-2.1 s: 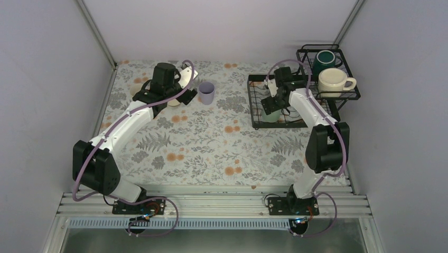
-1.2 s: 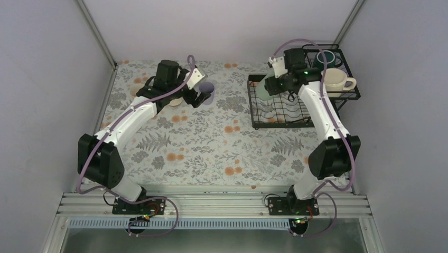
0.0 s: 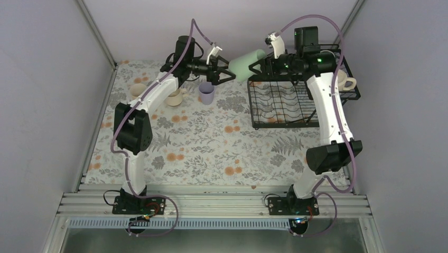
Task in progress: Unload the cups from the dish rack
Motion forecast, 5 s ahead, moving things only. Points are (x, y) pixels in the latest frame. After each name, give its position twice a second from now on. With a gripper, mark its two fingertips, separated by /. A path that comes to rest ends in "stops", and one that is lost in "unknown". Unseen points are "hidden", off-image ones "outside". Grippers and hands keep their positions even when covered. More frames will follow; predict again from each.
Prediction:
light green cup: (247, 65) (245, 59) (244, 56) (243, 53) (235, 47) hidden hidden hidden hidden hidden (229, 95)
robot's left gripper: (233, 66)/(235, 77) (237, 66)/(237, 71) (237, 68)/(237, 69) (237, 60)/(237, 61) (228, 57)/(228, 58) (225, 81)/(225, 82) (222, 95)/(222, 96) (218, 98)/(218, 99) (221, 99)/(221, 100) (223, 98)/(221, 102) (228, 87)/(222, 98)
robot's right gripper: (251, 67)/(260, 62) (249, 62)/(258, 57) (246, 62)/(258, 55) (266, 58)/(287, 51) (277, 81)/(299, 74) (279, 87)/(302, 79) (275, 94)/(297, 87) (272, 98)/(293, 89) stops

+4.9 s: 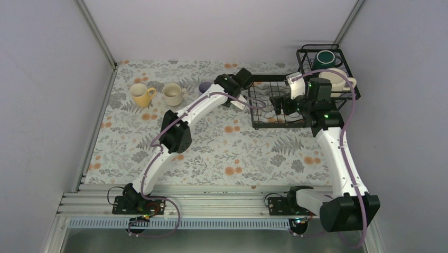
robot's left gripper: (226, 90)/(222, 100) (227, 75)/(223, 91) (205, 57)/(213, 78) (176, 59)/(196, 75) (181, 64)/(200, 80) (183, 69)/(201, 86) (186, 82)/(200, 101) (181, 84)/(195, 103) stops
robot's right gripper: (270, 98)/(291, 90) (274, 94)/(296, 85) (297, 63)/(325, 58) (325, 63)/(353, 62) (348, 82)/(375, 80) (346, 89)/(368, 83) (351, 95)/(366, 86) (354, 94)/(368, 84) (358, 84)/(373, 73) (351, 83)/(365, 74) (347, 84)/(357, 77)

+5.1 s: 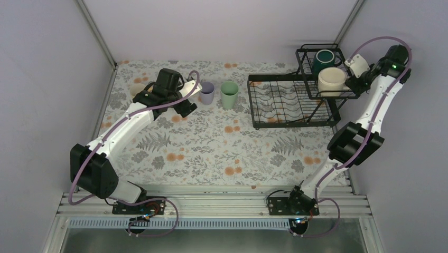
large cream mug: (334, 82) (333, 80) (338, 66) (299, 54) (250, 54) (231, 62) (228, 66) stops
robot's left gripper: (182, 86)/(195, 105) (182, 87)/(195, 106) (185, 81)/(198, 100) (186, 67)/(203, 86) (180, 54)/(202, 72) (195, 69)/(212, 86) (198, 64)/(216, 79) (202, 65)/(219, 78) (206, 66)/(222, 78) (204, 63)/(217, 70) (209, 64)/(212, 66)
robot's right gripper: (347, 84)/(356, 77) (348, 81)/(351, 79) (356, 68)/(360, 65) (314, 52)/(317, 50) (254, 59)/(256, 57) (244, 63)/(246, 62) (241, 65)/(243, 64) stops

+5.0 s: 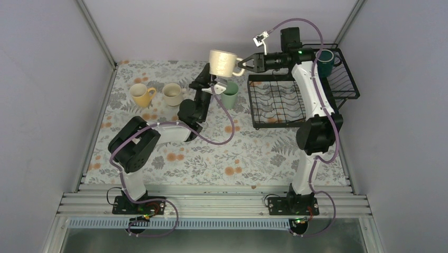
large cream mug: (225, 64) (223, 64) (203, 51) (167, 81) (131, 111) (133, 129) (142, 129) stops
robot's left gripper: (209, 64)/(212, 66) (207, 63)/(209, 63) (190, 50)/(191, 51) (149, 43)/(150, 45) (118, 98)/(119, 100) (127, 118)/(127, 120) (138, 117)/(138, 119) (138, 116)/(138, 118) (135, 115)/(137, 122) (138, 98)/(142, 110) (163, 64)/(171, 79)
robot's right gripper: (240, 65)/(241, 65) (237, 67)/(241, 66) (250, 59)/(259, 56) (260, 69)/(273, 63) (268, 64)/(283, 55) (268, 61)/(283, 53) (270, 54)/(286, 45) (282, 48)/(300, 40) (302, 44)/(323, 38) (325, 51)/(345, 48) (325, 57)/(344, 53)

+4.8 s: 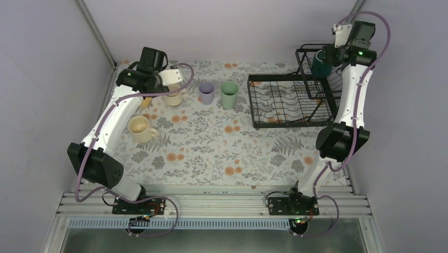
dark green mug: (323, 64) (323, 64) (323, 64) (323, 64) (323, 64) (323, 64) (323, 64) (323, 65) (327, 55) (302, 40) (272, 31)
robot's left gripper: (155, 73)/(161, 87) (171, 57)/(180, 72) (168, 59)/(178, 73) (168, 60)/(178, 74) (168, 60)/(178, 74) (168, 61)/(177, 74) (168, 62)/(177, 75) (169, 63)/(178, 76) (173, 66)/(182, 80) (188, 53)/(198, 67) (203, 38)/(217, 55)
robot's right gripper: (326, 53)/(345, 50) (331, 60)/(349, 53) (340, 64)/(355, 57) (342, 57)/(357, 51) (339, 60)/(355, 54) (335, 64)/(350, 59) (337, 62)/(343, 60) (338, 61)/(340, 60) (344, 50)/(345, 49) (320, 30)/(321, 30) (278, 27)/(279, 27)

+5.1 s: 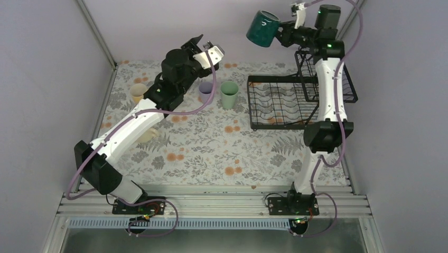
dark green mug: (265, 29) (252, 34) (250, 35) (249, 36) (247, 34) (244, 32) hidden hidden (176, 122) (180, 129) (183, 129)
robot's left gripper: (202, 36)/(217, 53) (215, 39)/(230, 57) (230, 43)/(241, 55) (231, 34)/(242, 41) (236, 33)/(237, 34) (232, 30)/(233, 31) (216, 16)/(216, 17) (181, 1)/(183, 3) (177, 97)/(177, 98) (180, 117)/(180, 118) (182, 119)/(182, 120)
robot's right gripper: (270, 28)/(270, 28) (250, 38)/(251, 38) (248, 41)/(249, 41) (244, 43)/(244, 43) (243, 44)/(243, 44) (243, 46)/(244, 46) (252, 46)/(260, 42) (275, 45)/(294, 36) (290, 42)/(312, 31) (286, 48)/(309, 35) (284, 50)/(307, 37)

